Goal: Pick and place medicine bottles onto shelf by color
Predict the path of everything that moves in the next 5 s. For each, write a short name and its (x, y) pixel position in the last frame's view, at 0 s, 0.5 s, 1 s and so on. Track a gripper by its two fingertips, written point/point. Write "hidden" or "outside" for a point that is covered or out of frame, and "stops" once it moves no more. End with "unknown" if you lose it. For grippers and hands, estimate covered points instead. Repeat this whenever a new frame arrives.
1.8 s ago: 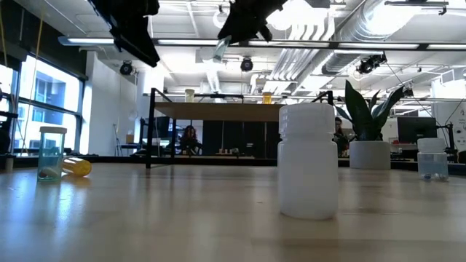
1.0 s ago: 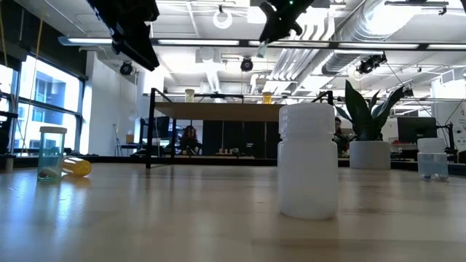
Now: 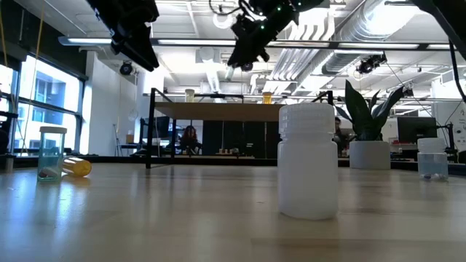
small teal medicine bottle: (230, 72) (258, 69) (285, 70) (295, 86) (295, 98) (296, 101) stops
robot's right gripper: (229, 66)/(233, 68) (256, 63)/(260, 64) (287, 61)/(290, 63) (289, 83)/(293, 85) (291, 96)/(295, 98) (291, 98)/(295, 99) stops

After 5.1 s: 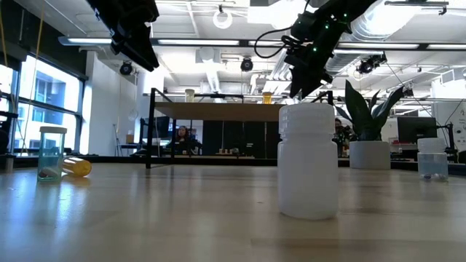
robot's left gripper: (153, 70)/(158, 67) (154, 70)/(158, 67) (154, 70)/(158, 66) (151, 71)/(154, 63) (129, 66)/(128, 55) (60, 38)/(35, 9) outside outside outside outside outside
robot's right gripper: (291, 98)/(298, 101) (290, 96)/(298, 98) (292, 74)/(300, 77) (291, 47)/(299, 53) (286, 39)/(293, 47) (280, 24)/(287, 36) outside/(285, 16) outside/(286, 12) outside/(285, 14) stops

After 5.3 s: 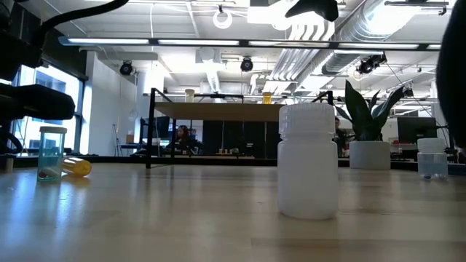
white medicine bottle: hidden hidden (127, 60) (209, 45) (235, 31) (232, 35) (227, 39) stops
robot's left gripper: outside outside (132, 83)/(114, 72) (217, 59)/(217, 51) (239, 39)/(243, 32) (231, 44)/(236, 40) (226, 46)/(232, 44) stops
robot's right gripper: outside/(285, 17) outside/(285, 17) (276, 0)/(283, 18) outside/(265, 9) outside outside/(235, 2) (225, 16)/(227, 26) (222, 25)/(225, 35) (223, 26)/(225, 35) (223, 28)/(225, 35) (224, 30)/(225, 36)

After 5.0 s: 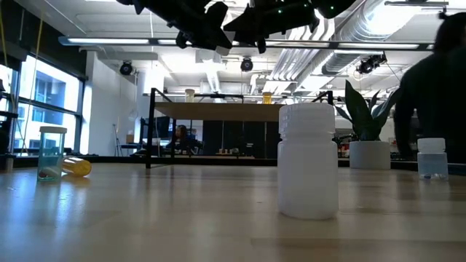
white medicine bottle: (226, 42) (226, 43) (234, 50) (232, 57) (227, 82) (227, 98) stops
robot's left gripper: (224, 47)/(231, 45) (224, 47)/(231, 45) (216, 48)/(228, 45) (201, 33)/(213, 29) (196, 36)/(209, 33) (196, 36)/(208, 33) (196, 36)/(208, 33) (196, 37)/(208, 34) (196, 37)/(208, 34) (193, 40)/(206, 37) (182, 30)/(193, 24)
robot's right gripper: (224, 30)/(225, 36) (224, 33)/(226, 39) (230, 40)/(233, 45) (228, 49)/(231, 52) (221, 73)/(225, 76) (221, 91)/(224, 93) (221, 92)/(225, 95) (221, 92)/(225, 95) (221, 93)/(227, 96) (223, 77)/(229, 82) (231, 44)/(235, 52)

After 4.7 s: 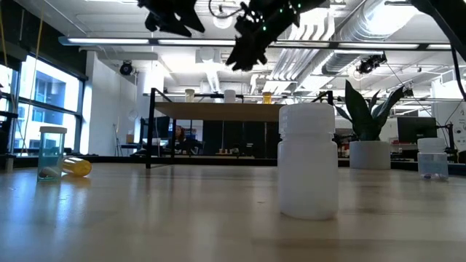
white medicine bottle: (307, 162) (307, 162) (307, 162) (307, 162) (307, 162) (307, 162) (307, 162) (307, 162) (307, 162) (282, 138) (246, 96)
robot's left gripper: (191, 35)/(203, 31) (175, 30)/(185, 22) (161, 35)/(165, 22) (131, 28)/(122, 6) (114, 22)/outside (112, 21)/outside (113, 19)/outside (113, 18)/outside (113, 19)/outside (114, 18)/outside (131, 16)/outside
robot's right gripper: (226, 64)/(231, 69) (239, 40)/(242, 50) (239, 24)/(245, 38) (238, 4)/(247, 21) outside outside (334, 21)/(308, 57) (317, 92)/(293, 109) (319, 138)/(295, 144) (299, 134)/(290, 139) (219, 62)/(223, 71)

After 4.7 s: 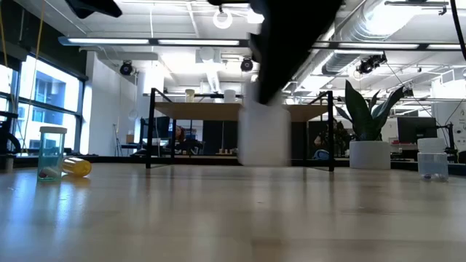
white medicine bottle: (264, 124) (234, 78) (213, 38) (218, 44) (225, 69) (229, 82) (230, 89) (231, 94) stops
robot's left gripper: (122, 17)/outside (137, 17)/outside (144, 29)/(151, 20) (142, 32)/(154, 30) (139, 37)/(153, 36) stops
robot's right gripper: (262, 105)/(260, 113) (210, 48)/(215, 57) (212, 28)/(217, 33) (215, 30)/(220, 34) (225, 63)/(228, 66) (229, 77)/(231, 80) (229, 86)/(231, 88) (231, 89)/(232, 91) (228, 88)/(231, 91) (225, 86)/(228, 89) (222, 73)/(225, 76)

